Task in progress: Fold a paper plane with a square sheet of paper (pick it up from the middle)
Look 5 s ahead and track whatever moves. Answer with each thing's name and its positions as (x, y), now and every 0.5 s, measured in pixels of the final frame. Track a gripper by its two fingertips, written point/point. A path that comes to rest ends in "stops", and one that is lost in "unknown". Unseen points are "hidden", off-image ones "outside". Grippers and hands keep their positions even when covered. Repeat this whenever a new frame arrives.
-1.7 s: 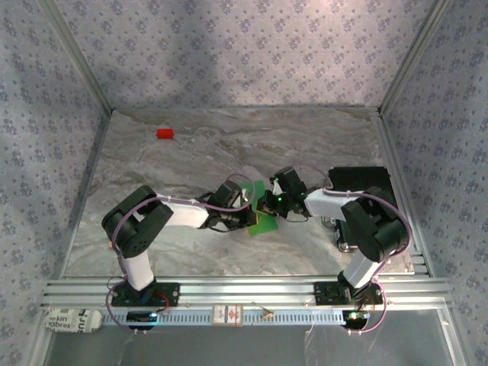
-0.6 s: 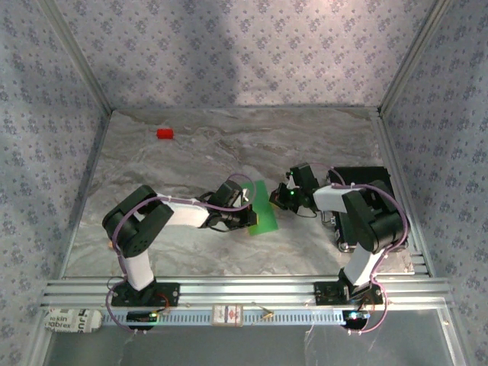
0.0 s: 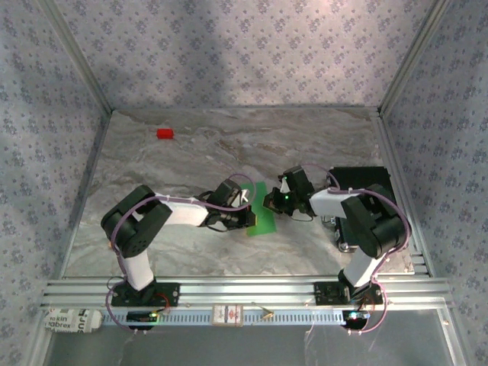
robot's left gripper: (255, 224)/(255, 224) (255, 222)/(255, 222) (261, 217)/(262, 217) (260, 222)/(262, 221) (254, 229)/(256, 229) (249, 237)/(251, 236) (251, 221)/(252, 220) (251, 224)/(251, 224) (251, 224)/(251, 224) (251, 224)/(251, 224) (253, 211)/(256, 210)
robot's right gripper: (264, 204)/(264, 205) (265, 207)/(265, 207) (264, 207)/(265, 207) (265, 207)/(265, 207) (265, 207)/(265, 207) (265, 207)/(265, 207) (265, 207)/(265, 207) (266, 206)/(266, 206) (263, 210)/(263, 210) (273, 201)/(274, 201) (273, 214)/(274, 214)

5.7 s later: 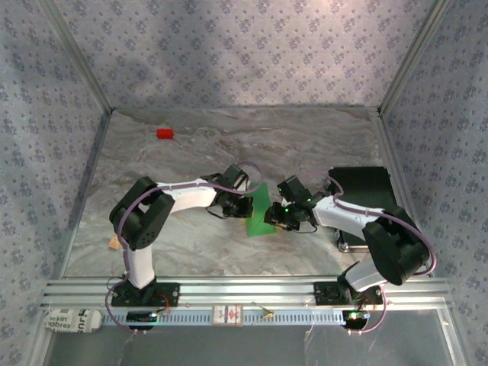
green sheet of paper: (258, 209) (258, 209) (258, 208) (259, 208) (261, 209) (260, 209) (264, 202) (268, 198) (280, 198) (273, 204) (259, 210)
robot's left gripper: (250, 216)/(250, 216) (251, 216)/(251, 216) (251, 216)/(251, 216) (251, 216)/(251, 216) (251, 216)/(251, 216) (249, 216)/(252, 216) (239, 205)/(249, 205) (223, 208)/(234, 207) (214, 207)/(225, 204) (196, 203)/(207, 199) (180, 206)/(192, 200)
robot's right gripper: (267, 221)/(274, 224) (265, 221)/(274, 225) (259, 212)/(269, 217) (261, 204)/(268, 208) (262, 203)/(268, 206) (266, 205)/(266, 205) (269, 197)/(269, 197) (271, 192)/(271, 192) (279, 191)/(279, 191) (272, 195)/(273, 195) (238, 203)/(244, 201)

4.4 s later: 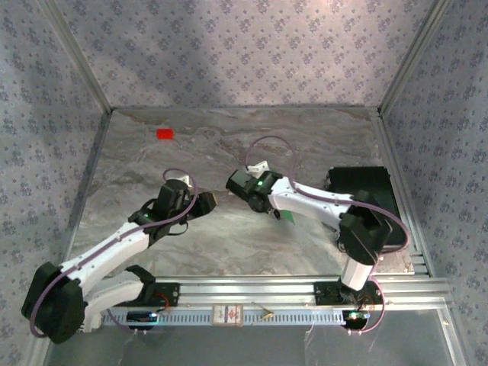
green sheet of paper: (276, 203) (259, 210) stops
robot's left gripper: (202, 204)/(213, 200) (179, 204)/(191, 199) (203, 210)/(213, 206) (226, 210)/(235, 205) (234, 214)/(242, 209) (241, 214)/(248, 210) (243, 213)/(249, 210) (244, 213)/(249, 210) (248, 210)/(254, 206) (248, 209)/(253, 205) (247, 212)/(248, 212)
robot's right gripper: (277, 191)/(277, 190) (244, 203)/(248, 202) (268, 195)/(271, 196) (266, 207)/(267, 207) (267, 212)/(267, 212) stops

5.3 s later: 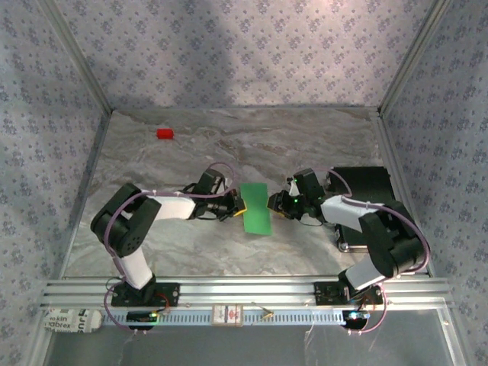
green sheet of paper: (255, 208) (249, 208) (249, 207) (249, 207) (249, 207) (249, 207) (248, 207) (247, 208) (246, 208) (242, 211) (240, 218)
robot's left gripper: (246, 209)/(246, 209) (240, 209)/(240, 209) (240, 208)/(240, 208) (239, 209)/(239, 209) (239, 209)/(239, 209) (239, 209)/(239, 209) (239, 209)/(239, 209) (233, 211)/(238, 206) (221, 206)/(229, 198) (222, 202)/(229, 196) (236, 197)/(236, 197)
robot's right gripper: (268, 206)/(274, 210) (251, 210)/(265, 208) (232, 234)/(242, 219) (237, 235)/(245, 222) (240, 231)/(246, 223) (241, 229)/(245, 224) (243, 227)/(244, 225) (246, 226)/(246, 225) (244, 225)/(244, 225) (234, 229)/(234, 229) (233, 233)/(233, 233)

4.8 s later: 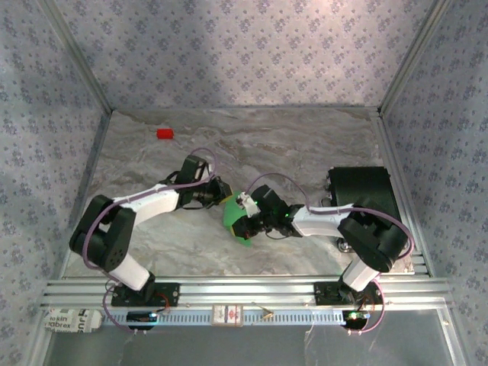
robot's left gripper: (231, 195)/(232, 194) (239, 200)/(239, 200) stops
robot's right gripper: (232, 231)/(232, 231) (233, 233)/(233, 233) (237, 229)/(238, 229) (244, 225)/(244, 225) stops

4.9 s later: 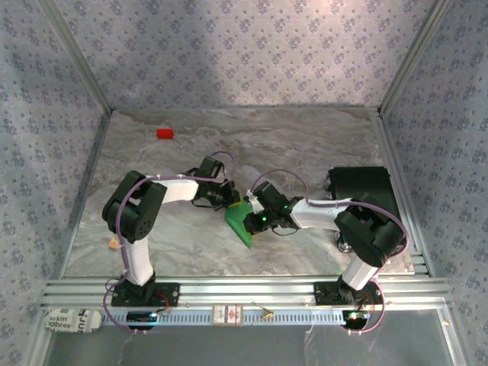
robot's left gripper: (240, 203)/(240, 203) (240, 203)/(240, 203) (240, 203)/(240, 203) (240, 203)/(240, 203) (240, 203)/(240, 203) (236, 197)/(242, 194) (233, 205)/(234, 205) (236, 219)/(236, 219) (236, 222)/(236, 222) stops

